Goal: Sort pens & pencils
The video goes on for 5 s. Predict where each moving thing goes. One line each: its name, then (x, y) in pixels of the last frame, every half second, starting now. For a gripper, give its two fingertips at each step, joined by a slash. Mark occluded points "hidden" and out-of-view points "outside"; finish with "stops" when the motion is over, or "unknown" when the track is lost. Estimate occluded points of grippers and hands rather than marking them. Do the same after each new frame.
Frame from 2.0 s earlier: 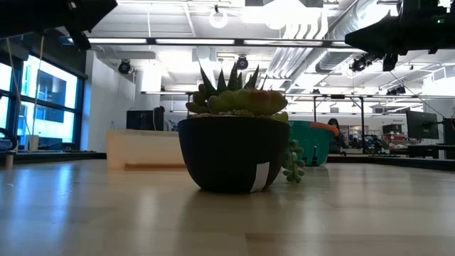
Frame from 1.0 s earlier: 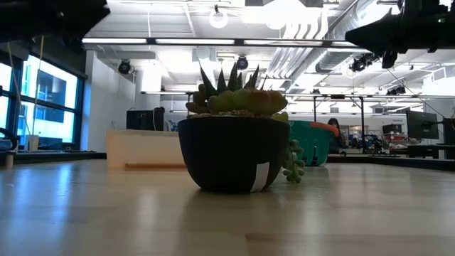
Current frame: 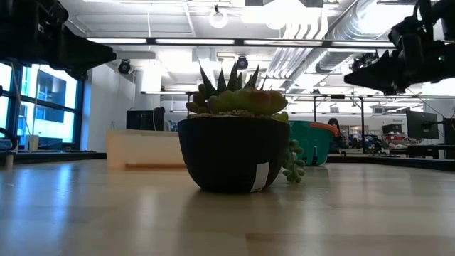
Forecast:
robot's left gripper: (116, 46)/(114, 42) (117, 30)/(115, 26) (114, 34)/(110, 30) (114, 40)/(110, 35) stops
robot's right gripper: (343, 80)/(343, 81) (342, 65)/(342, 65) (348, 70)/(347, 71) (352, 88)/(350, 89) stops

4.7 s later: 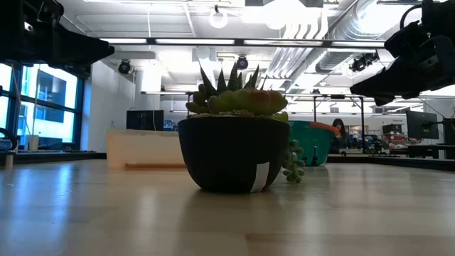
robot's left gripper: (114, 39)/(110, 35) (115, 40)/(111, 37) (119, 45)/(116, 42) (119, 45)/(116, 42) (104, 36)/(95, 30) (106, 37)/(99, 31) (110, 38)/(103, 34) stops

